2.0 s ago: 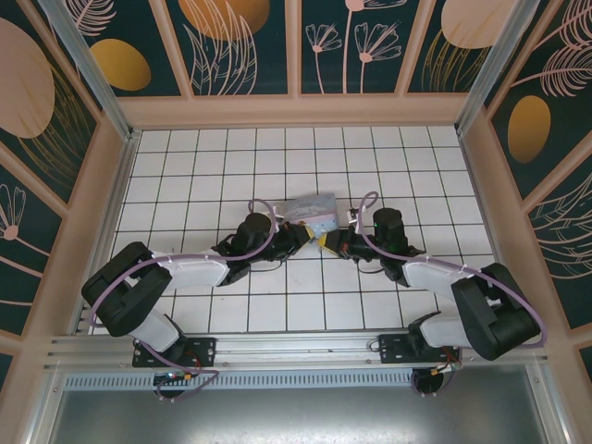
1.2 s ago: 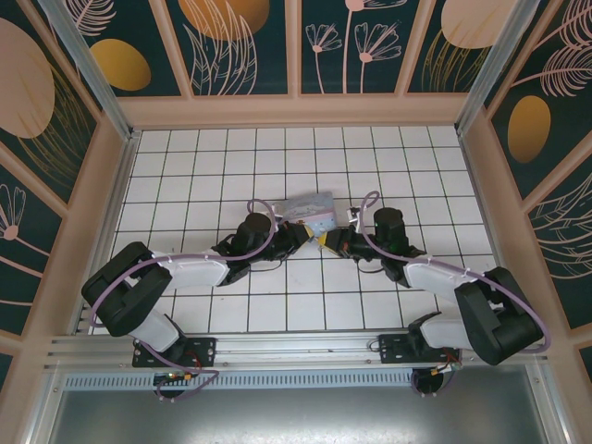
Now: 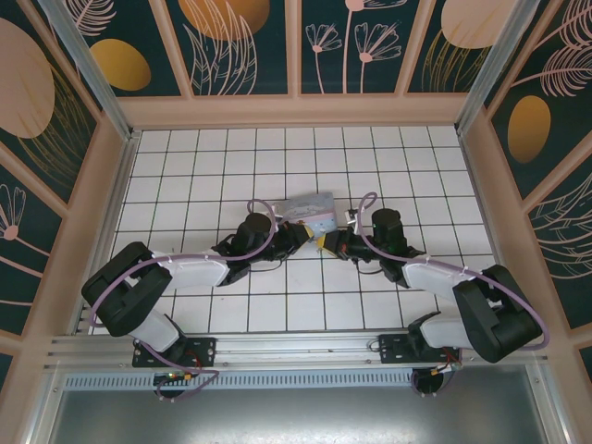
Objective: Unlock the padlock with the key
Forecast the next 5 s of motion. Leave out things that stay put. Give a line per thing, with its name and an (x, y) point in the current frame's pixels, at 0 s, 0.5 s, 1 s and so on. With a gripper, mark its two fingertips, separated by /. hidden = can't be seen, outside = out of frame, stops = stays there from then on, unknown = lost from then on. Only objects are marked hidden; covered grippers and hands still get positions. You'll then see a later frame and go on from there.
light blue cartoon tin box: (307, 215) (306, 215) (305, 210) (304, 210) (302, 207) (300, 203) (298, 200) (298, 200) (297, 201) (291, 196) (293, 197)
small teal padlock: (311, 237) (310, 236) (310, 232) (310, 232) (308, 229) (306, 225) (304, 221) stops
small metal key: (318, 241) (317, 241) (316, 236) (316, 236) (315, 232) (313, 228) (312, 224) (311, 224) (310, 223) stops
robot's left gripper: (310, 235)/(311, 234) (309, 235)/(311, 234) (308, 231)/(310, 229) (309, 230)/(310, 229) (308, 230)/(309, 228) (307, 224)/(308, 222) (304, 221)/(305, 219) (304, 220)/(304, 218) (303, 221)/(303, 219) (300, 218)/(300, 216) (302, 222)/(302, 220)
robot's right gripper: (318, 242)/(318, 242) (317, 241)/(317, 241) (316, 235)/(316, 235) (317, 234)/(317, 234) (317, 232)/(317, 232) (315, 226)/(315, 226) (312, 222)/(312, 222) (311, 221)/(311, 221) stops

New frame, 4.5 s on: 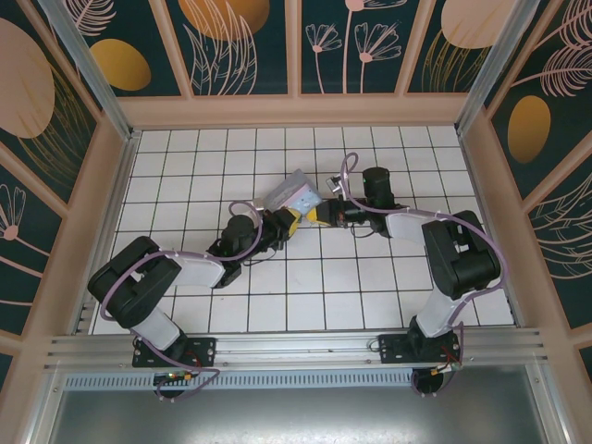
light blue cartoon tin box: (291, 196) (293, 197) (293, 197) (288, 195) (287, 194) (290, 199) (295, 206) (299, 211) stops
small teal padlock: (299, 216) (301, 219) (300, 219) (297, 216) (297, 216) (301, 221) (304, 230) (305, 235) stops
small metal key: (306, 218) (306, 221) (304, 221) (301, 219) (301, 220) (304, 228) (307, 237) (309, 242) stops
robot's left gripper: (300, 217)/(300, 215) (302, 222)/(302, 220) (302, 221)/(302, 219) (298, 216)/(298, 214) (296, 216)/(297, 214) (298, 220)/(299, 218) (301, 235)/(303, 234) stops
robot's right gripper: (307, 216)/(307, 216) (308, 220)/(308, 220) (304, 219)/(304, 219) (301, 214)/(301, 214) (299, 214)/(299, 214) (302, 219)/(305, 228) (311, 230)/(317, 239) (310, 244)/(325, 243) (312, 250)/(327, 244) (312, 246)/(325, 240) (312, 244)/(322, 240)

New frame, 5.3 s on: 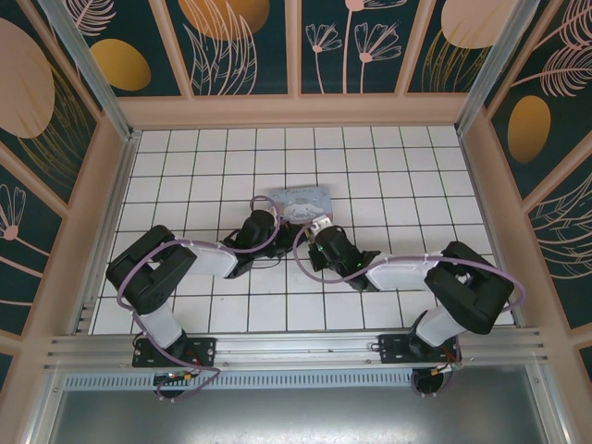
robot's left gripper: (306, 236)/(307, 235) (307, 233)/(308, 232) (306, 239)/(308, 238) (306, 240)/(308, 239) (305, 240)/(307, 239) (304, 236)/(306, 235) (304, 237)/(306, 236) (303, 242)/(305, 241) (300, 243)/(304, 241) (290, 239)/(307, 231) (272, 215)/(295, 204)
robot's right gripper: (315, 243)/(315, 242) (314, 242)/(314, 242) (318, 242)/(326, 239) (311, 249)/(321, 244) (308, 247)/(318, 242) (308, 243)/(309, 242) (306, 245)/(306, 245) (306, 243)/(315, 242) (306, 236)/(315, 237) (305, 219)/(314, 220) (311, 230)/(320, 230)

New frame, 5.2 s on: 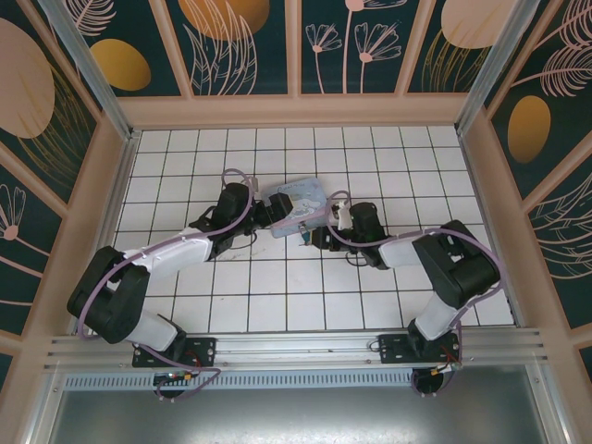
light blue cartoon tin box: (296, 206) (296, 206) (295, 206) (295, 206) (296, 206) (300, 206) (304, 205) (308, 203) (309, 198) stops
small teal padlock: (304, 234) (303, 234) (304, 234) (304, 233) (302, 235) (305, 234) (308, 234) (313, 229) (322, 218) (328, 209) (328, 218)
small metal key: (306, 244) (305, 244) (305, 244) (302, 246) (299, 247) (301, 246) (302, 245) (307, 240) (317, 227) (325, 218) (326, 228)
robot's left gripper: (266, 215)/(289, 203) (265, 215)/(288, 203) (264, 214)/(286, 202) (253, 207)/(280, 198) (247, 213)/(276, 207) (250, 216)/(279, 210) (256, 214)/(285, 210) (260, 213)/(288, 208) (265, 211)/(292, 206) stops
robot's right gripper: (311, 236)/(320, 236) (306, 234)/(314, 234) (307, 237)/(309, 237) (306, 238)/(307, 238) (303, 239)/(304, 239) (308, 239)/(308, 239) (310, 236)/(310, 236) (317, 231)/(317, 231) (322, 221)/(322, 221) (332, 207)/(332, 207) (338, 219)/(339, 219)

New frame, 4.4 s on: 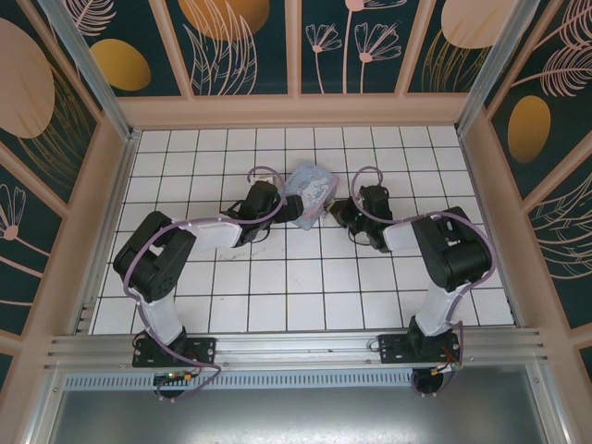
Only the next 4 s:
small teal padlock: (328, 207) (328, 216) (324, 230) (300, 262) (292, 276) stops
small metal key: (325, 216) (326, 226) (322, 241) (297, 274) (289, 288) stops
robot's left gripper: (269, 209)/(296, 205) (269, 209)/(296, 204) (265, 213)/(293, 209) (256, 201)/(286, 196) (249, 197)/(279, 190) (211, 186)/(245, 176) (168, 186)/(206, 177) (150, 213)/(184, 202) (148, 210)/(182, 200)
robot's right gripper: (330, 208)/(331, 209) (337, 216)/(338, 217) (320, 230)/(320, 230) (286, 272)/(286, 272) (298, 265)/(308, 271) (351, 199)/(372, 212) (396, 177)/(425, 193) (412, 184)/(442, 198) (409, 203)/(439, 213)

